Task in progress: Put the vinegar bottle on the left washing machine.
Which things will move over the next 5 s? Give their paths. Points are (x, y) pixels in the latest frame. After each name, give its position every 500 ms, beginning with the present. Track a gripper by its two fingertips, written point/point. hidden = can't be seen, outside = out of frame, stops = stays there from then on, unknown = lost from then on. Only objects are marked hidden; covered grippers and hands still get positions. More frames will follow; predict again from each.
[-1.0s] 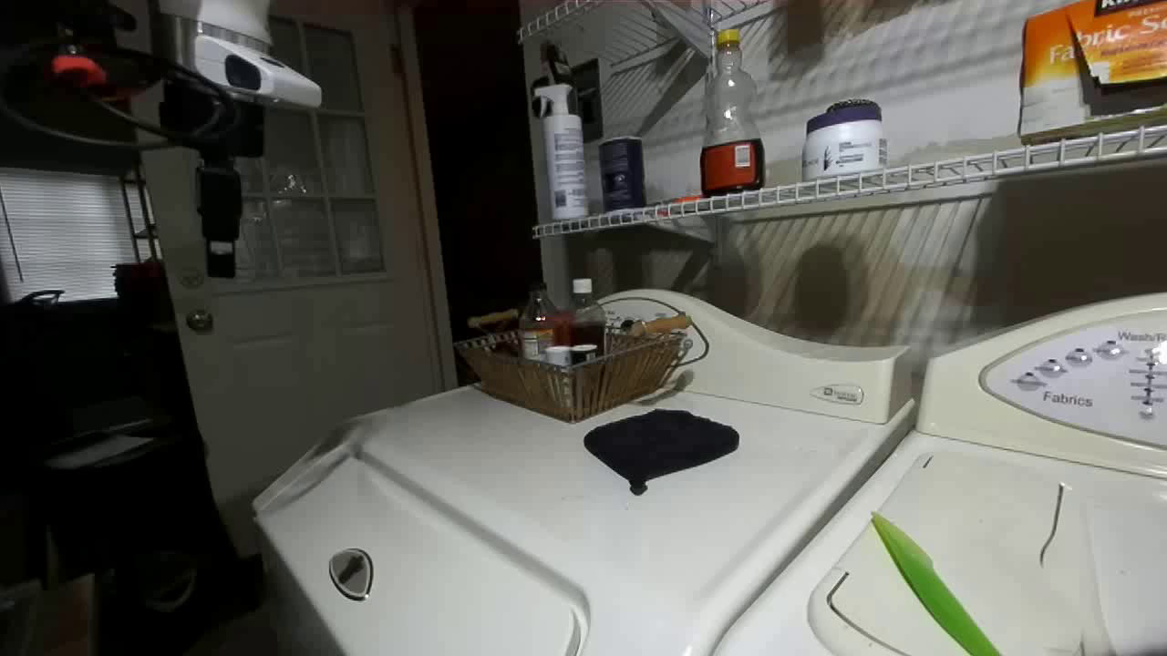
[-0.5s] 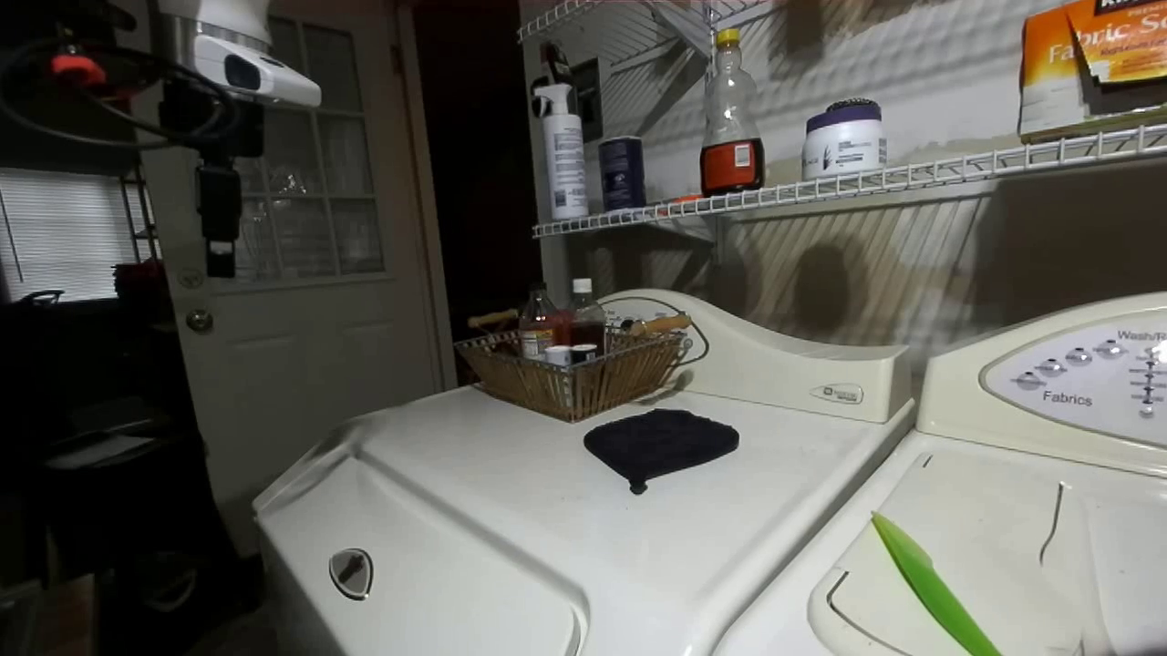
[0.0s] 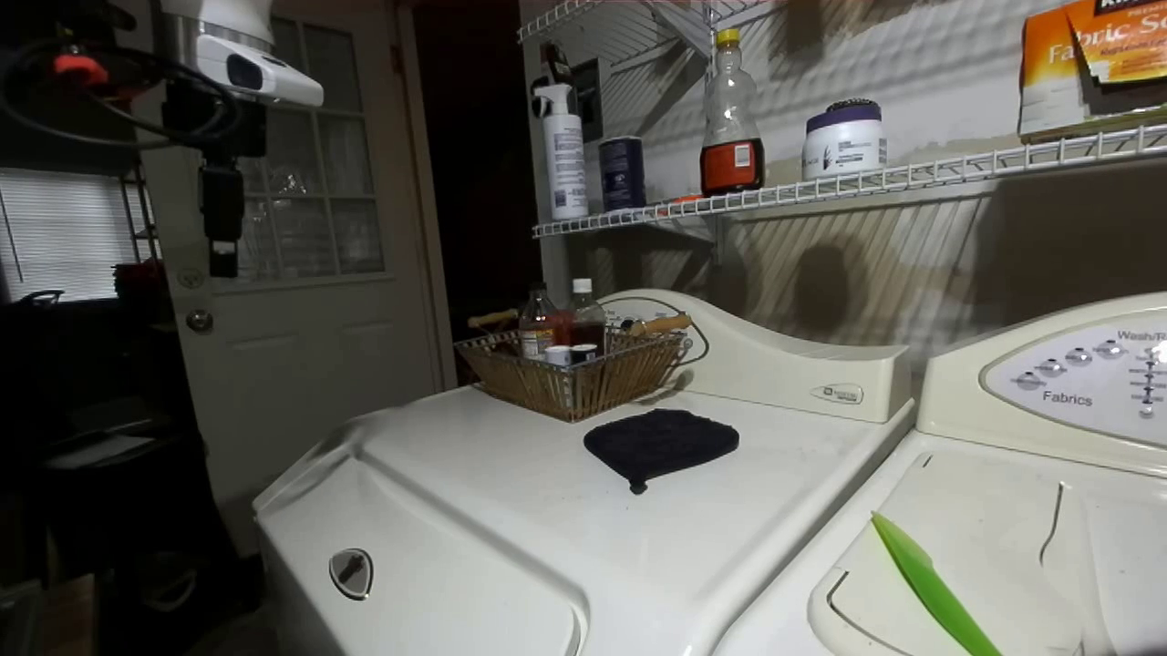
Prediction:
vinegar bottle with yellow label: (542, 346) (542, 346) (542, 346) (542, 346) (542, 346) (542, 346) (542, 346) (540, 342) (532, 288) (531, 216) (615, 194)
gripper: (225, 276)/(226, 254) (317, 262)/(309, 250) (429, 246)/(410, 244) (510, 249)/(488, 247) (535, 268)/(514, 266) (551, 280)/(534, 278) (552, 290)/(542, 289) (545, 290)/(538, 289) (538, 242)/(533, 244) (529, 153)/(527, 158) (610, 108)/(611, 114)

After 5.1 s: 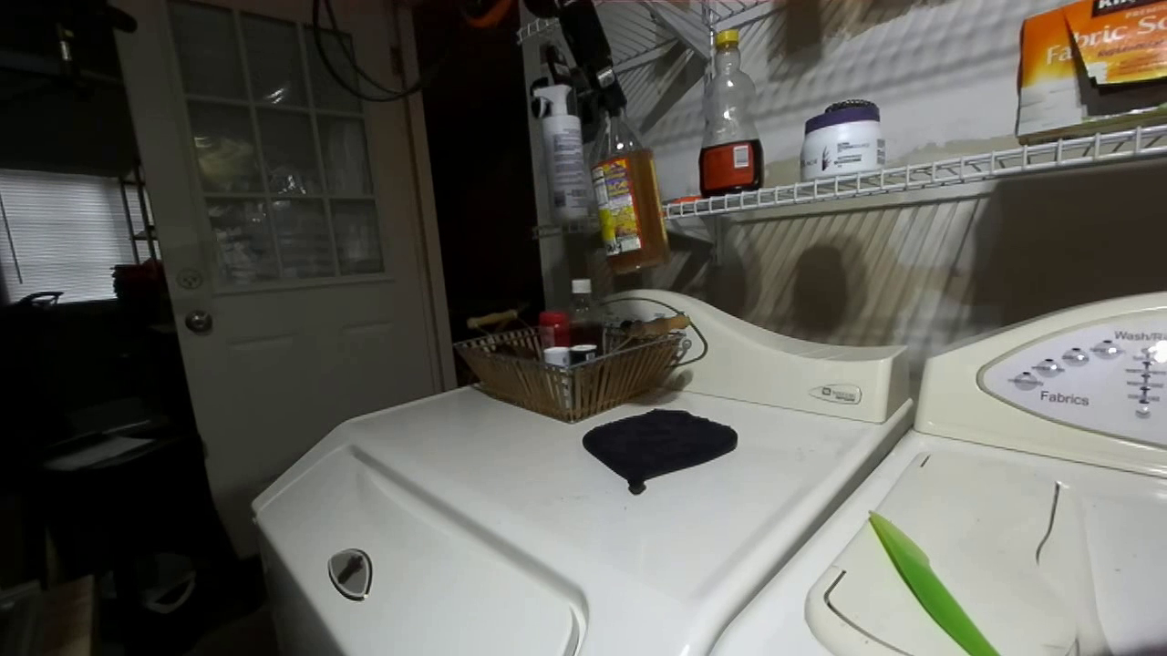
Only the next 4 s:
vinegar bottle with yellow label: (627, 191) (620, 202) (664, 239) (743, 290) (776, 322) (785, 339) (795, 356) stops
gripper: (619, 107)/(620, 113) (614, 122)/(614, 128) (661, 164)/(658, 168) (756, 216)/(748, 216) (780, 258)/(770, 255) (799, 289)/(787, 285) (807, 281)/(788, 276) (772, 235)/(739, 240) (628, 174)/(594, 189)

